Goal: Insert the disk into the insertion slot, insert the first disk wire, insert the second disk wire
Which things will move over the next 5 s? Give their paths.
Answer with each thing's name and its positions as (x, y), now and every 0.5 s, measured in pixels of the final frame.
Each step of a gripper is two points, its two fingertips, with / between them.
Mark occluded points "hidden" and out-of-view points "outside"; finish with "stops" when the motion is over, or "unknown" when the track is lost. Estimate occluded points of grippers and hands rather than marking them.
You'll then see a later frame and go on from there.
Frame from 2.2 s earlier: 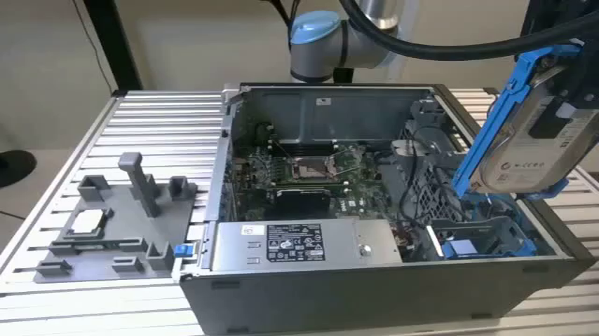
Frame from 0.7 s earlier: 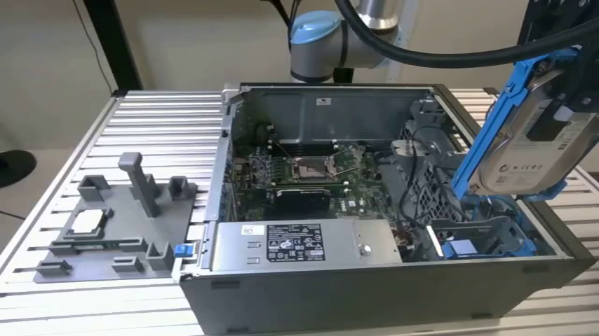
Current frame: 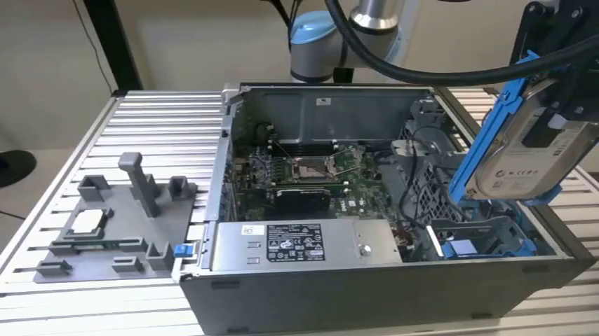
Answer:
hard disk in blue caddy: (533, 137) (531, 141) (528, 146) (525, 150) (522, 155) (519, 159) (517, 164) (515, 170) (512, 175) (509, 179) (507, 182)
gripper: (522, 136)/(522, 136) (519, 140)/(519, 140) (515, 145)/(515, 145) (512, 149)/(512, 149) (509, 153)/(509, 153) (505, 158)/(505, 158) (503, 162)/(503, 162) (502, 168)/(502, 168) (502, 174)/(502, 174) (500, 179)/(500, 179) (499, 183)/(499, 183)

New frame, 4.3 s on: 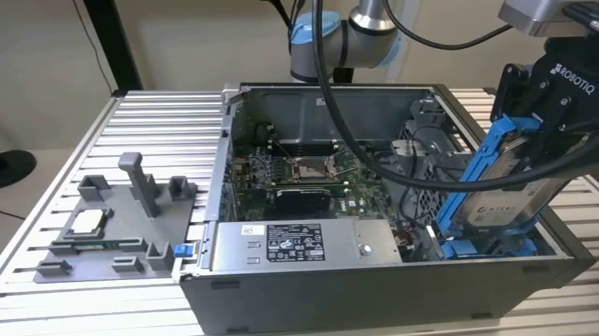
hard disk in blue caddy: (510, 178) (508, 181) (506, 184) (504, 186) (503, 188) (500, 191) (498, 195) (496, 199) (494, 203) (492, 207) (491, 208)
gripper: (501, 177)/(501, 177) (499, 182)/(499, 182) (498, 184)/(498, 184) (496, 186)/(496, 186) (494, 187)/(494, 187) (492, 188)/(492, 188) (488, 193)/(488, 193) (484, 198)/(484, 198) (481, 203)/(481, 203) stops

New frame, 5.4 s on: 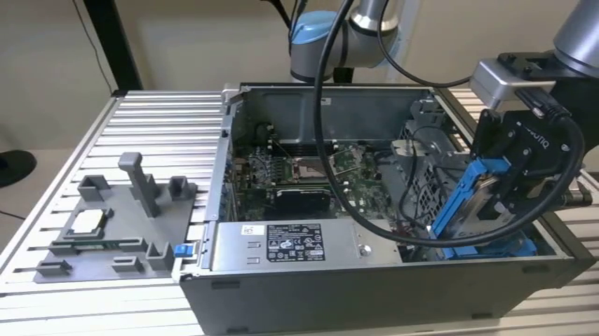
hard disk in blue caddy: (491, 208) (464, 251) stops
gripper: (478, 207)/(478, 207) (467, 173)/(504, 232) (466, 173)/(504, 232) (466, 173)/(504, 232) (466, 173)/(504, 231) (470, 164)/(510, 223) (472, 158)/(512, 215) (470, 154)/(509, 210) (470, 152)/(511, 205) (468, 152)/(510, 203) (464, 151)/(505, 201)

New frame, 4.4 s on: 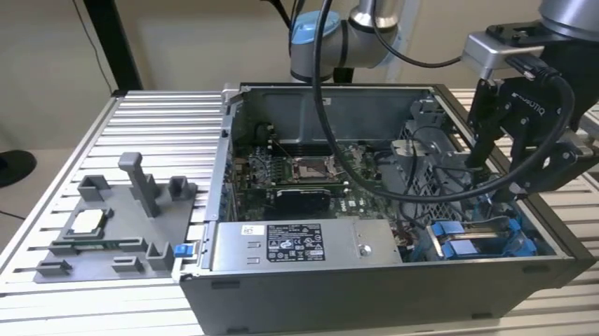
gripper: (468, 152)/(510, 203) (465, 151)/(506, 201) (463, 151)/(504, 201) (466, 150)/(509, 199) (466, 150)/(510, 198) (473, 162)/(499, 190) (485, 177)/(485, 177) (484, 175)/(484, 175) (483, 175)/(483, 175) (488, 184)/(488, 184) (494, 195)/(494, 195)

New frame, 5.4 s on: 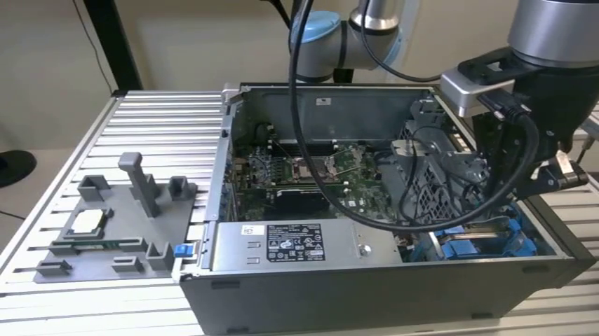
gripper: (494, 198)/(494, 198) (489, 200)/(489, 200) (488, 198)/(488, 198) (487, 199)/(487, 199) (489, 205)/(489, 205) (491, 209)/(491, 209) stops

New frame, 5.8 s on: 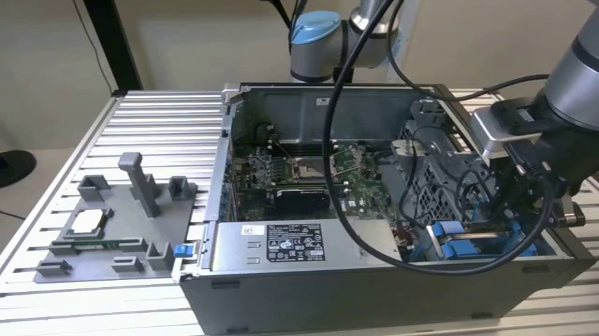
gripper: (495, 212)/(495, 212) (494, 214)/(494, 214) (493, 215)/(493, 215) (493, 216)/(493, 216) (493, 217)/(493, 217) (492, 218)/(492, 218) (490, 221)/(490, 221) (489, 222)/(489, 222) (494, 215)/(494, 215) (503, 204)/(503, 204) (510, 196)/(510, 196)

